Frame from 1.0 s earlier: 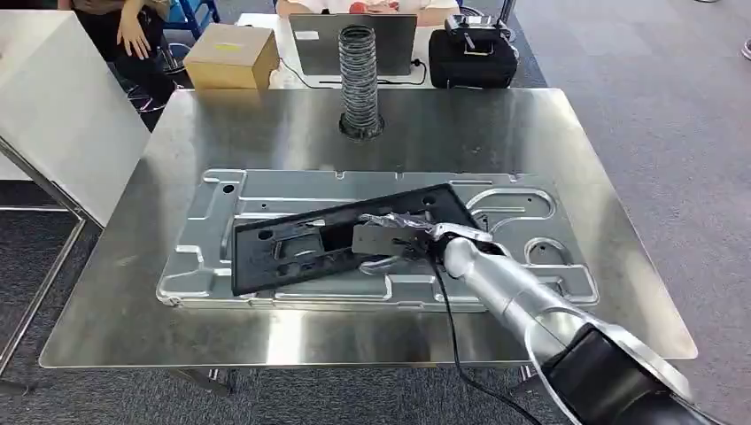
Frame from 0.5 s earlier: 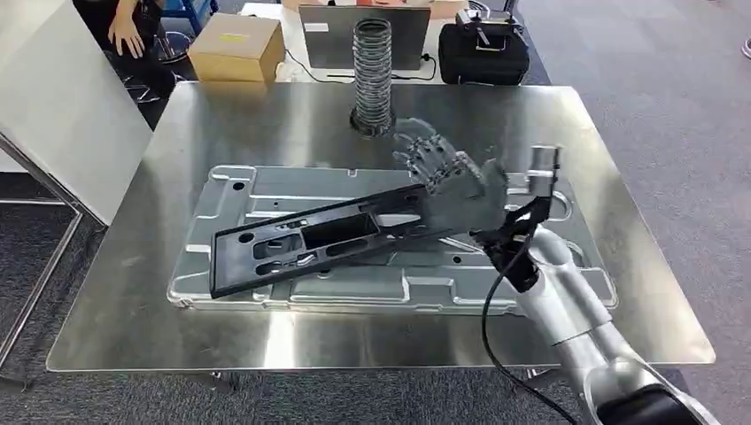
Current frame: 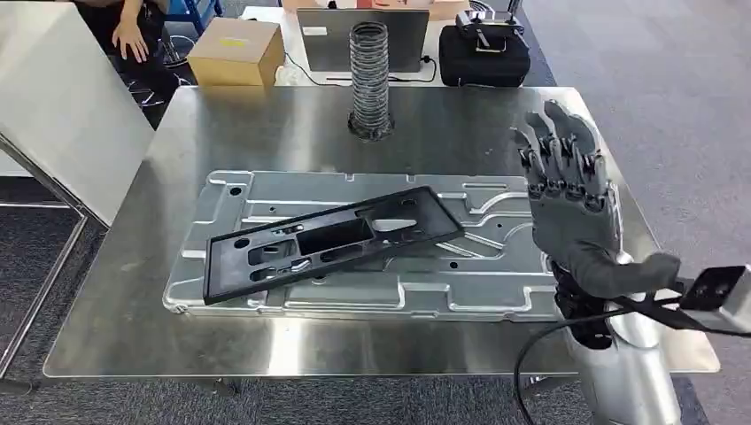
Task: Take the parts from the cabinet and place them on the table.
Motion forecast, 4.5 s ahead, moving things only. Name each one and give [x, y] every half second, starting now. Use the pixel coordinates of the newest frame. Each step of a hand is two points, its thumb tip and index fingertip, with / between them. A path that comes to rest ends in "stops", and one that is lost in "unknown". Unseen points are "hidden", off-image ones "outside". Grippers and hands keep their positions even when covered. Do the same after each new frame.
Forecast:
black plastic panel: [331, 243] [330, 222] [330, 200] [342, 176] [342, 149] [343, 124] [336, 96] [336, 71] [334, 57] [332, 50]
right robot hand: [675, 263]/[574, 117] [705, 328]/[639, 171] [734, 393]/[705, 225] [748, 411]/[721, 256] [654, 401]/[662, 322] outside outside outside outside outside

